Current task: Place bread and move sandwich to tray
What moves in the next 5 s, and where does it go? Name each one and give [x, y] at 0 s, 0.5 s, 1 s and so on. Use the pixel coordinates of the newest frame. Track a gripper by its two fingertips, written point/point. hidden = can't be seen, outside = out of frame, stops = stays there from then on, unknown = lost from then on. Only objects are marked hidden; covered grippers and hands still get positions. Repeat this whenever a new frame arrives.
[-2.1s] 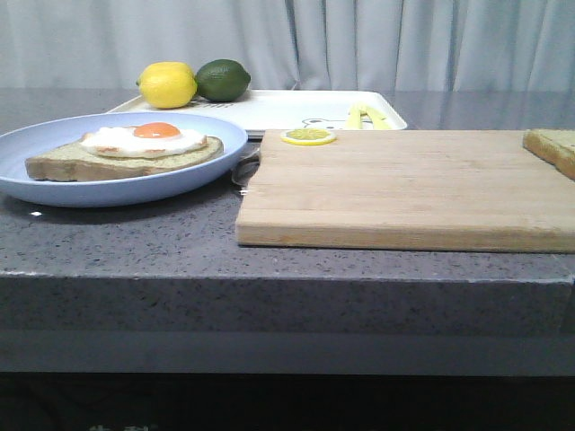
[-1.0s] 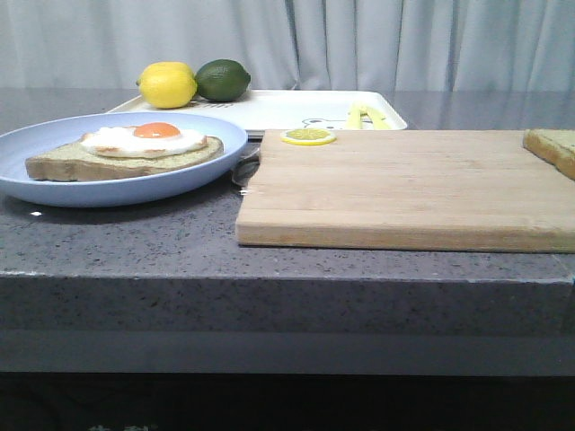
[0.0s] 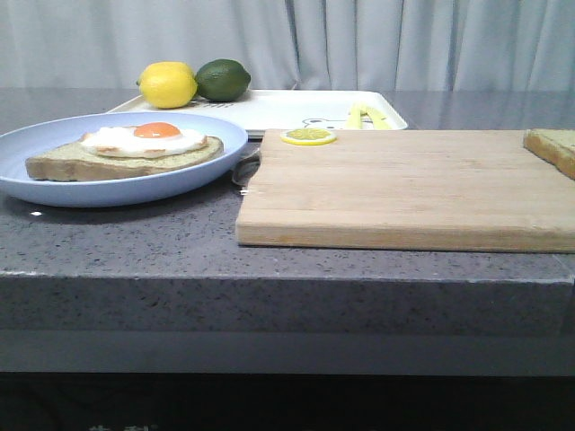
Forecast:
plain bread slice: [568, 150] [568, 150] [568, 150] [568, 150] [568, 150] [568, 150] [568, 150] [567, 140] [517, 101] [295, 6] [115, 42]
robot's right gripper: outside outside outside outside outside outside outside outside outside outside [185, 1]/[192, 15]

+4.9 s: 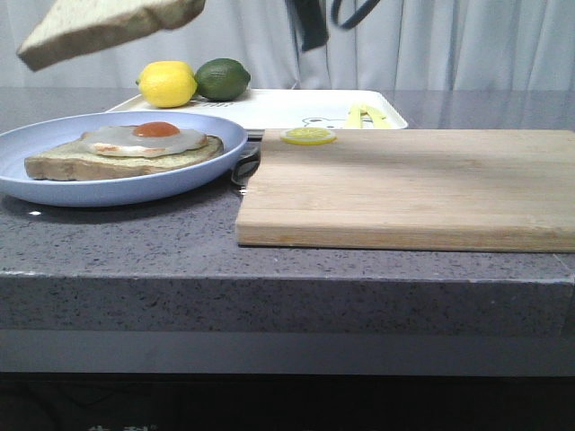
plain bread slice: [113, 23] [121, 118] [119, 124] [112, 126] stops
robot's left gripper: outside outside outside outside outside outside outside outside outside outside/[37, 154] [10, 169]/[36, 170]
robot's right gripper: outside [198, 96]/[205, 107] [194, 107]/[205, 125] [237, 34]/[263, 82] outside outside outside outside stops

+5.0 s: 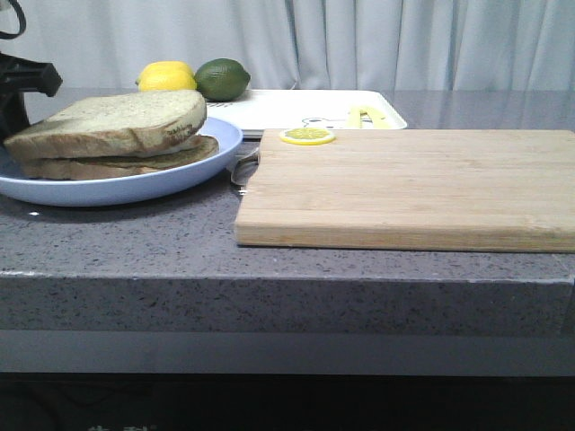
plain bread slice: [108, 125] [116, 114] [159, 36] [216, 32] [243, 63] [253, 79] stops
light blue plate: [109, 159] [114, 146] [156, 62] [214, 54] [242, 87] [252, 104] stops
bread slice with fried egg: [120, 154] [123, 145] [165, 61] [222, 56] [248, 86] [257, 100] stops
robot's left gripper: [11, 169]/[34, 169] [19, 138]/[25, 137] [56, 20]/[58, 18] [155, 37]/[157, 36] [185, 93]/[187, 92] [187, 95]/[203, 85] [158, 13]/[168, 7] [162, 20]/[162, 20] outside outside outside

